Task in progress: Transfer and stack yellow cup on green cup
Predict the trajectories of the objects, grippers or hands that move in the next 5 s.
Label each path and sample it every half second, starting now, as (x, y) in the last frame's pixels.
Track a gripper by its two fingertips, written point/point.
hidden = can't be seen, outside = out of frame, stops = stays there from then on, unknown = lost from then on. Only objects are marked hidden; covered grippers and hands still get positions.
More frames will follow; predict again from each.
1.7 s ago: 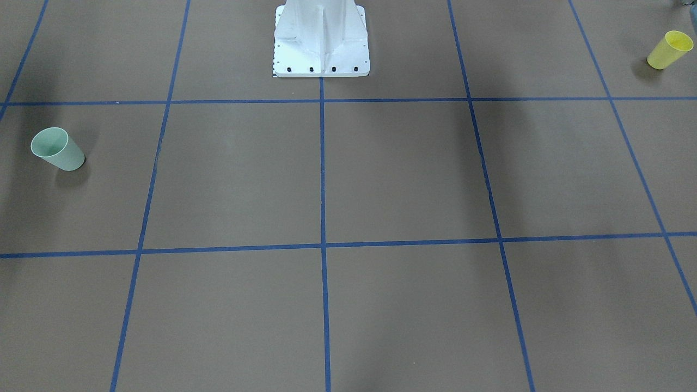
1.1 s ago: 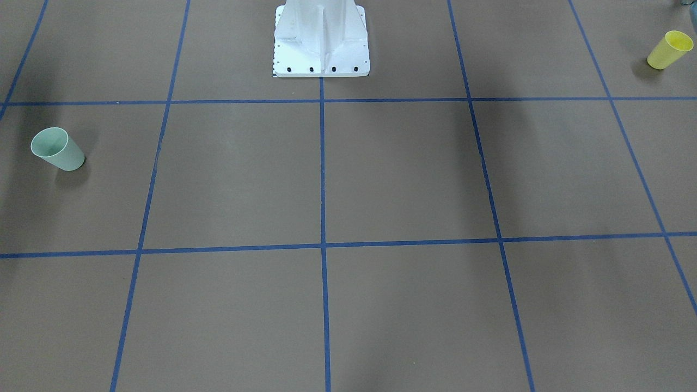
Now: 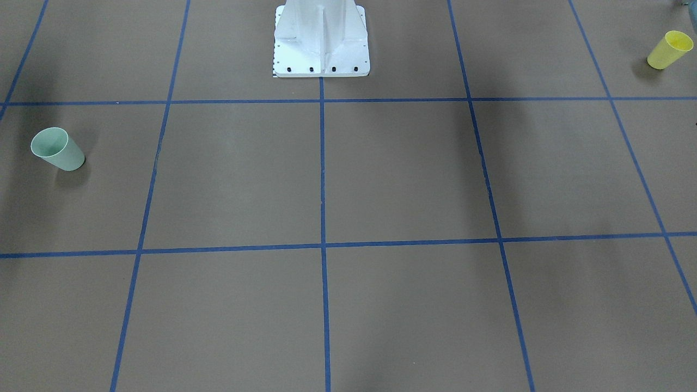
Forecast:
robot's left gripper: outside outside/(696, 126) outside/(695, 125) outside/(686, 122) outside/(675, 122) (676, 125)/(648, 131) (647, 131)/(629, 152) (671, 113)/(662, 140) (694, 83)/(693, 115) (678, 63)/(688, 94) (666, 60)/(685, 86)

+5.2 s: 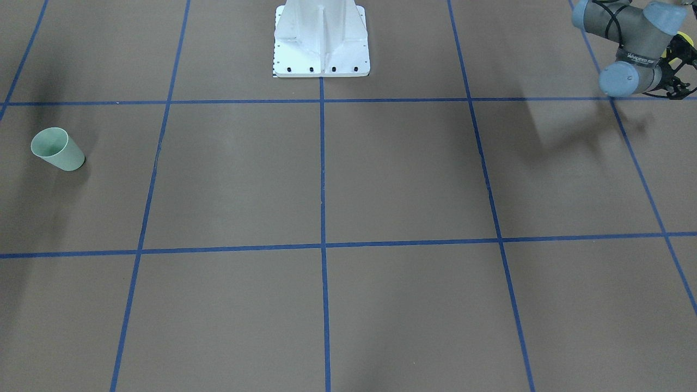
robot's left gripper: (664, 62)/(685, 86) (653, 54)/(675, 77) (650, 49)/(671, 71) (652, 48)/(674, 69) (655, 48)/(677, 69) (658, 45)/(681, 65) (657, 42)/(678, 62) (667, 40)/(683, 55) (695, 37)/outside outside outside

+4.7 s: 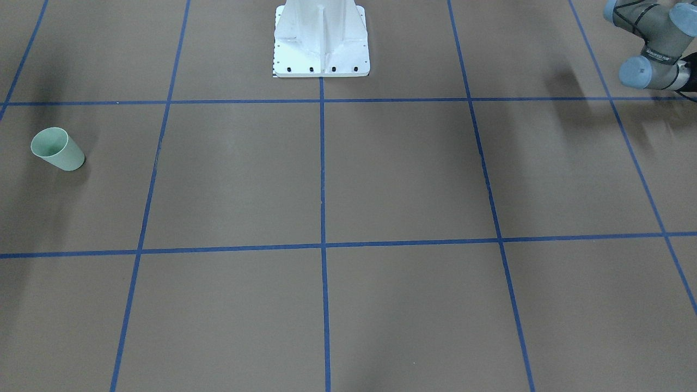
yellow cup: hidden hidden (676, 233) (618, 234) (507, 236) (399, 238) (371, 226) (342, 215) (324, 204) (314, 194) (304, 183)
robot's left gripper: outside outside outside/(693, 227) (642, 261)/(621, 270) (527, 281)/(500, 278) (402, 253)/(374, 236) (346, 232)/(321, 210) (343, 232)/(318, 210) (334, 226)/(312, 204) (317, 205)/(297, 187) (313, 201)/(294, 183)
robot's right gripper: outside outside (1, 144)/outside (3, 158)/outside (20, 169)/outside (69, 182)/(27, 194) (149, 187)/(107, 194) (207, 181)/(165, 187) (263, 186)/(221, 188) (295, 185)/(253, 185) (298, 169)/(259, 169)

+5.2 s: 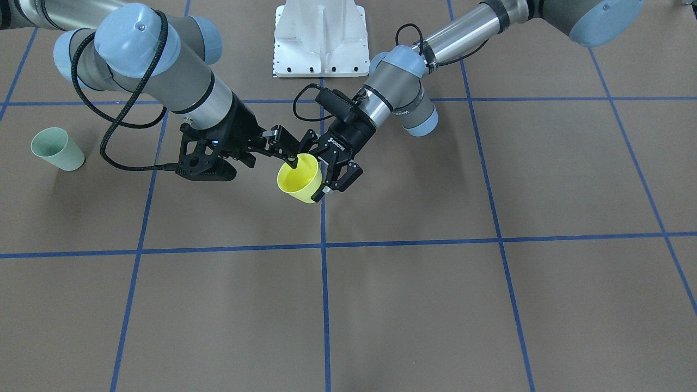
yellow cup: (300, 179) (297, 174) (294, 169) (291, 165) (268, 172) (222, 176) (149, 162) (76, 148) (25, 137) (27, 134) (30, 131)
robot's left gripper: (311, 199)/(292, 181) (307, 194)/(287, 175) (305, 192)/(285, 173) (301, 188)/(280, 168) (304, 185)/(277, 160) (308, 186)/(279, 160) (327, 196)/(295, 172) (369, 216)/(331, 198) stops
robot's right gripper: (295, 168)/(257, 168) (292, 172)/(256, 171) (289, 173)/(264, 173) (290, 172)/(267, 172) (271, 178)/(269, 178) (204, 190)/(202, 190) (89, 178)/(88, 177) (15, 152)/(13, 152) (8, 141)/(7, 141) (20, 138)/(18, 138) (17, 135)/(15, 135)

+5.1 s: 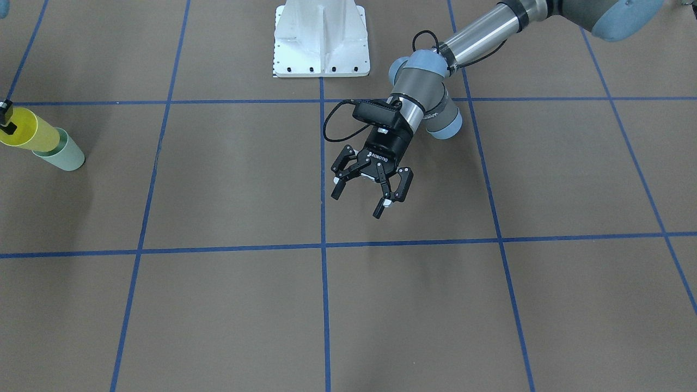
yellow cup: (30, 131) (42, 137) (53, 144) stops
robot's left gripper: (372, 217)/(335, 199) (371, 216)/(334, 198) (373, 218)/(335, 199) (414, 252)/(371, 237) (503, 296)/(456, 285) (622, 285)/(573, 284) outside outside outside outside outside
robot's right gripper: (16, 135)/(14, 135) (19, 139)/(17, 139) (29, 140)/(12, 138) (26, 144)/outside outside outside outside outside outside outside outside

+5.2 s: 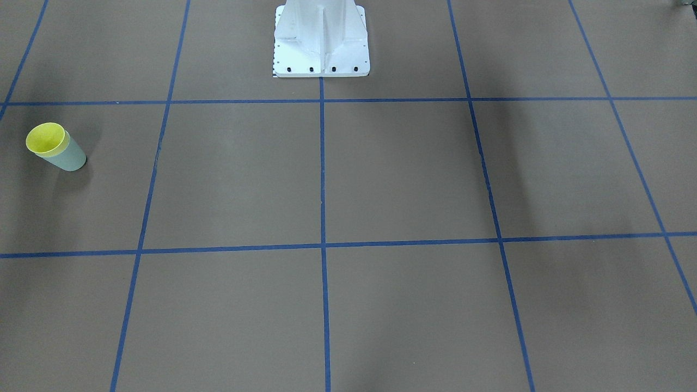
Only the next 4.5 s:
robot's left gripper: outside outside outside/(695, 119) outside/(692, 119) outside/(688, 120) outside/(684, 119) outside/(693, 120) outside/(690, 125) outside/(691, 127) outside/(695, 136)

